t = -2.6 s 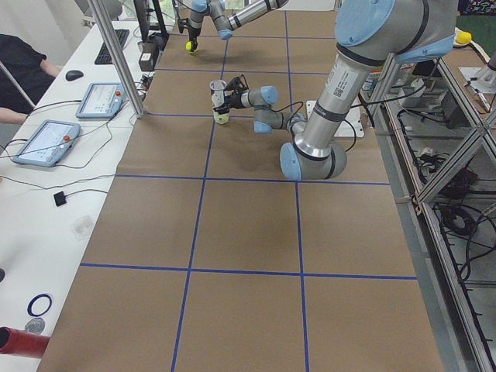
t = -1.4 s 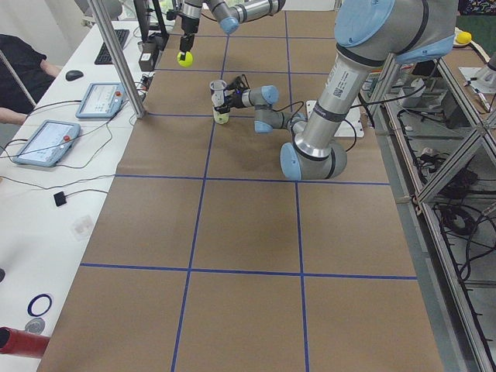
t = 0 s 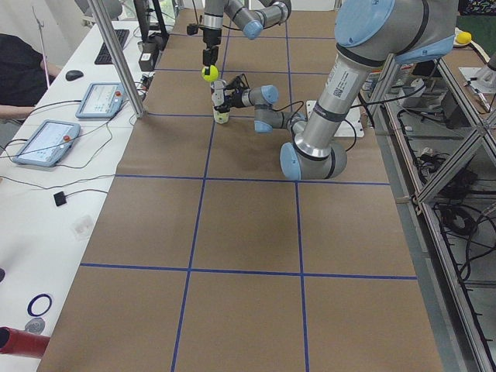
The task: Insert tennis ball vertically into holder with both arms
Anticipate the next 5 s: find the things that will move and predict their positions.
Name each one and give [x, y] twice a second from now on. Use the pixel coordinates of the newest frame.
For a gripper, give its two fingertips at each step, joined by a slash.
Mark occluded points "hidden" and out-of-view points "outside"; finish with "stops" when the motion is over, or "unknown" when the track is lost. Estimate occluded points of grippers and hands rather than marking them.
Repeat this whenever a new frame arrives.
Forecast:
yellow tennis ball: [210, 74] [213, 78] [217, 82] [219, 89] [220, 98] [220, 103] [221, 105] [221, 106] hidden hidden hidden
robot's left gripper: [215, 108]/[224, 99] [215, 108]/[224, 99] [215, 108]/[224, 99] [215, 109]/[224, 99] [215, 109]/[224, 99] [216, 111]/[226, 101] [224, 118]/[234, 109] [240, 122]/[252, 112] [233, 137]/[244, 126] [213, 155]/[223, 141] [195, 204]/[207, 185]
robot's right gripper: [207, 76]/[211, 73] [212, 76]/[216, 73] [214, 79]/[218, 75] [214, 79]/[220, 73] [216, 77]/[221, 72] [216, 74]/[221, 69] [211, 64]/[217, 60] [204, 50]/[210, 47] [208, 41]/[212, 37] [212, 32]/[213, 26] [216, 23]/[216, 17]

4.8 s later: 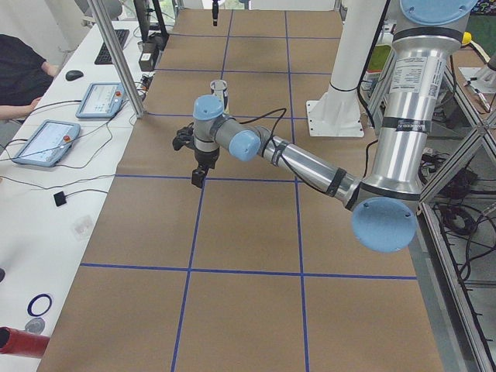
robot's left gripper: [200, 186]/[212, 169] [189, 237]/[202, 216] [189, 265]/[198, 240] [190, 268]/[199, 242] [199, 270]/[207, 243] [200, 269]/[207, 243] [200, 270]/[208, 244] [204, 273]/[211, 247] [204, 274]/[212, 247] [203, 273]/[210, 247] [200, 273]/[208, 245]
robot's right gripper: [215, 27]/[215, 21] [219, 19]/[219, 13] [230, 15]/[231, 7] [240, 14]/[241, 9] [241, 8]/[244, 4] [242, 5]/outside [248, 5]/outside stops

